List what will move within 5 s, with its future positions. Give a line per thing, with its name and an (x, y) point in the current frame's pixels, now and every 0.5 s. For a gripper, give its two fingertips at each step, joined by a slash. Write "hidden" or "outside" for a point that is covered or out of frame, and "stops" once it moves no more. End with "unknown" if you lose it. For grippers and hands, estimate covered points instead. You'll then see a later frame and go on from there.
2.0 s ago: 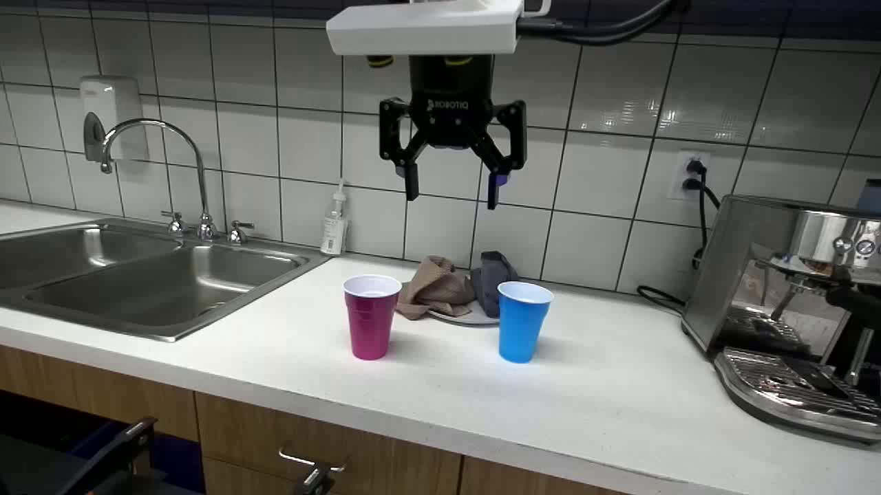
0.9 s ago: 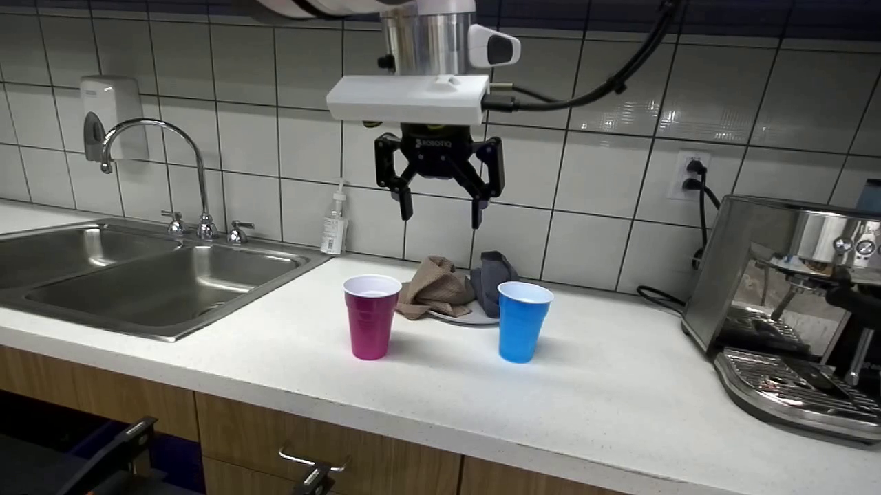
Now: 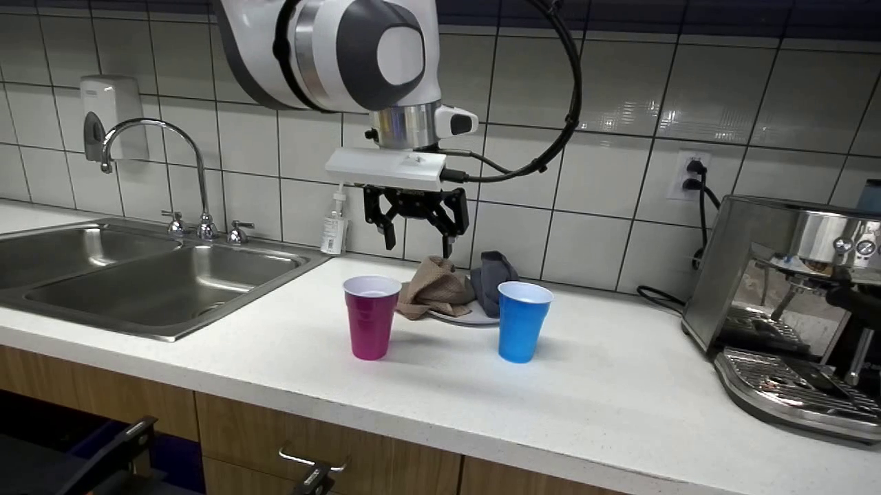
gripper: (445, 254)/(392, 249) (448, 264)/(401, 259) (449, 270)/(406, 265) (448, 271)/(408, 267) (441, 272)/(402, 267) (445, 272)/(407, 267) (449, 271)/(412, 267) (448, 274)/(413, 269) (453, 281)/(431, 278) (458, 287)/(456, 287) (456, 282)/(454, 282)

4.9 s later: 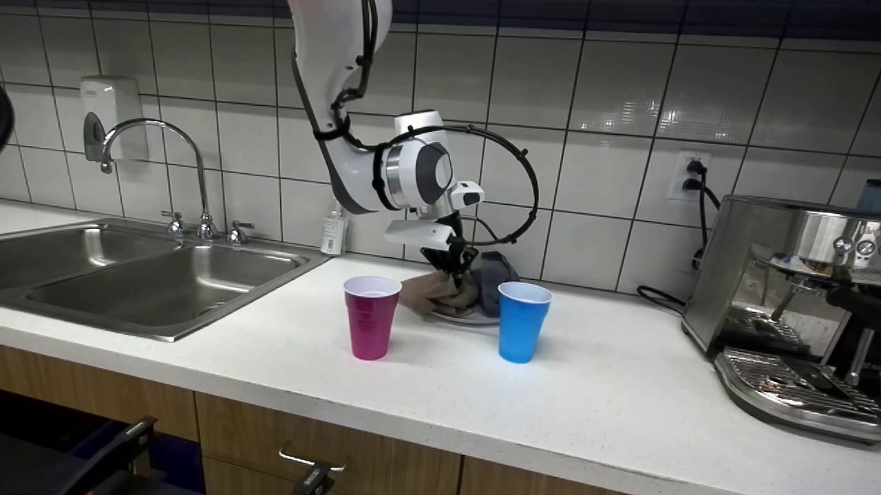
brown cloth: (436, 293) (440, 287) (432, 276) (406, 267) (390, 265) (373, 266) (352, 267) (332, 269) (324, 279) (320, 291) (316, 304)
gripper: (457, 286)/(455, 286) (453, 265)/(451, 265) (434, 243)/(432, 242) (411, 226)/(409, 226) (389, 220)/(387, 220) (369, 218)/(367, 218) (340, 214)/(338, 213) (329, 219)/(327, 219) (325, 237)/(323, 236) (327, 249)/(320, 248) (342, 245)/(310, 241)

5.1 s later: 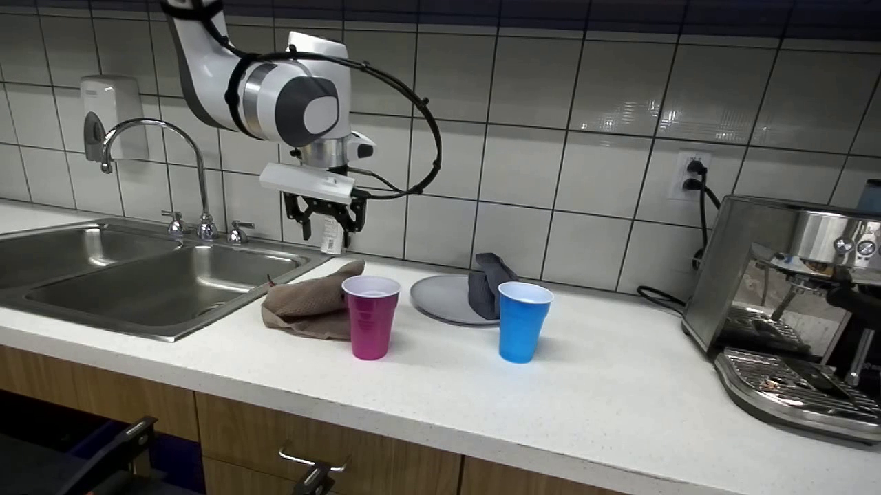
gripper: (345, 244)/(309, 239) (369, 234)/(326, 228) (393, 222)/(351, 215) (390, 208)/(346, 202) (393, 210)/(349, 204) (428, 207)/(385, 205) (457, 213)/(415, 213) (470, 216)/(430, 217) (476, 221)/(438, 221) (483, 232)/(447, 230) (497, 237)/(461, 236)

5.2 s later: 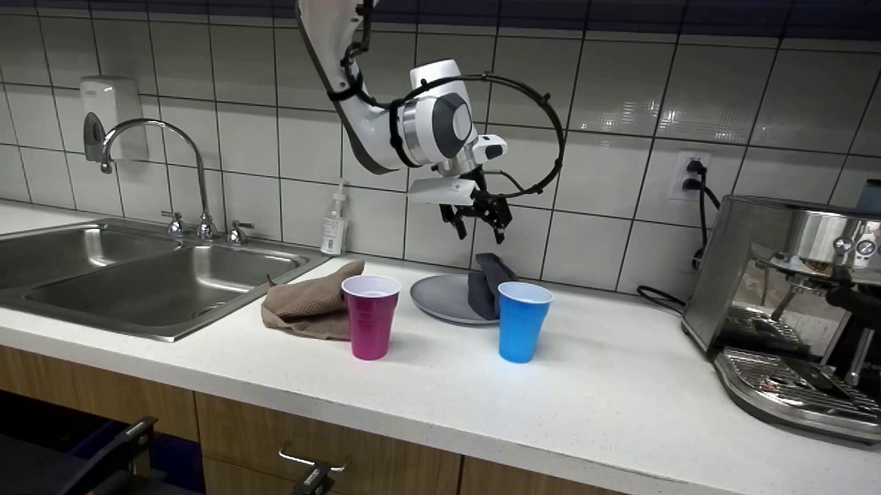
dark gray cloth: (493, 286) (493, 286) (493, 286) (493, 286) (493, 286) (493, 287) (493, 288) (494, 286) (497, 273) (510, 262) (533, 261)
gripper: (500, 241)/(464, 239) (506, 251)/(471, 248) (509, 261)/(474, 258) (511, 270)/(477, 268) (513, 278)/(479, 275) (515, 284)/(483, 282) (506, 286)/(493, 285) (500, 283)/(498, 282) (503, 264)/(502, 264) (518, 249)/(516, 249) (545, 249)/(543, 248)

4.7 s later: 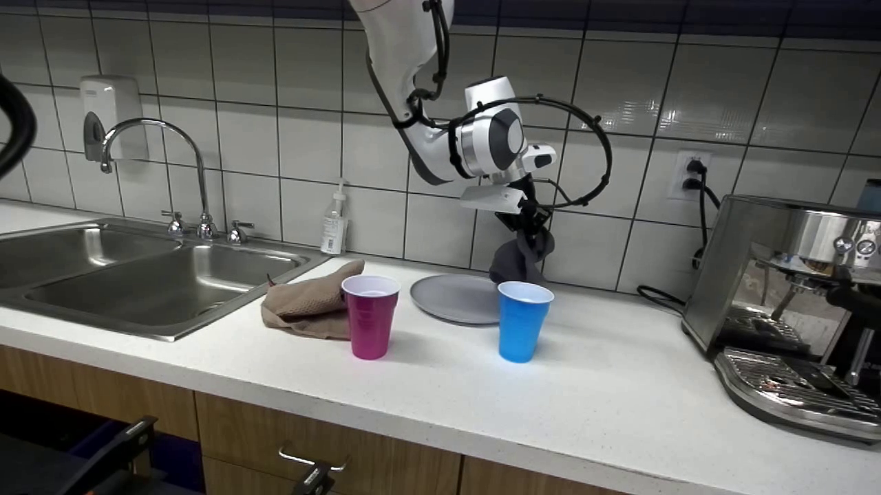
dark gray cloth: (520, 260) (544, 262) (564, 268) (583, 279) (590, 290) (595, 301) (596, 311) (599, 318) stops
gripper: (531, 247)/(529, 247) (555, 250)/(554, 250) (576, 256)/(575, 256) (597, 267)/(596, 266) (611, 277)/(610, 276) (613, 291)/(612, 291) (615, 302)/(613, 301) (628, 294)/(606, 289) (624, 273)/(587, 265) (603, 255)/(568, 248) (585, 248)/(550, 241)

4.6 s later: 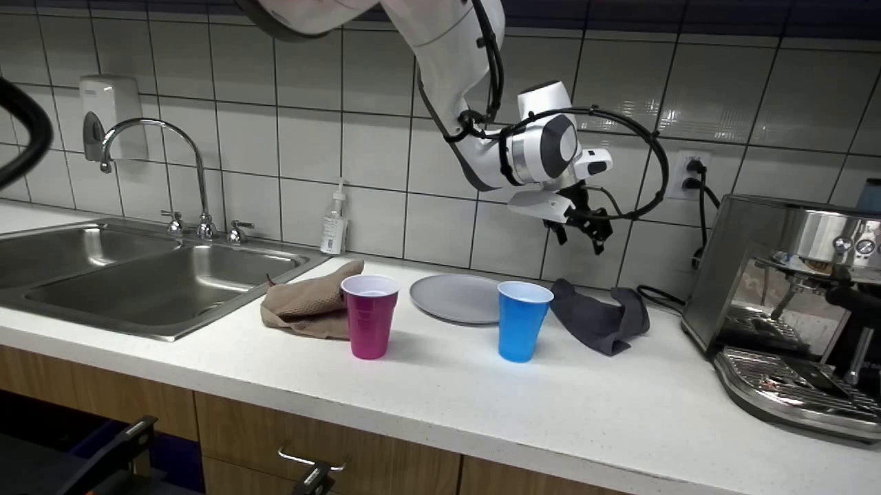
gripper: (599, 253)/(564, 246) (581, 248)/(545, 241) (560, 250)/(523, 242) (541, 255)/(503, 247) (533, 269)/(494, 261) (531, 281)/(492, 272) (529, 282)/(491, 272) (522, 288)/(485, 277) (526, 289)/(490, 277) (522, 294)/(488, 279) (527, 296)/(494, 281)

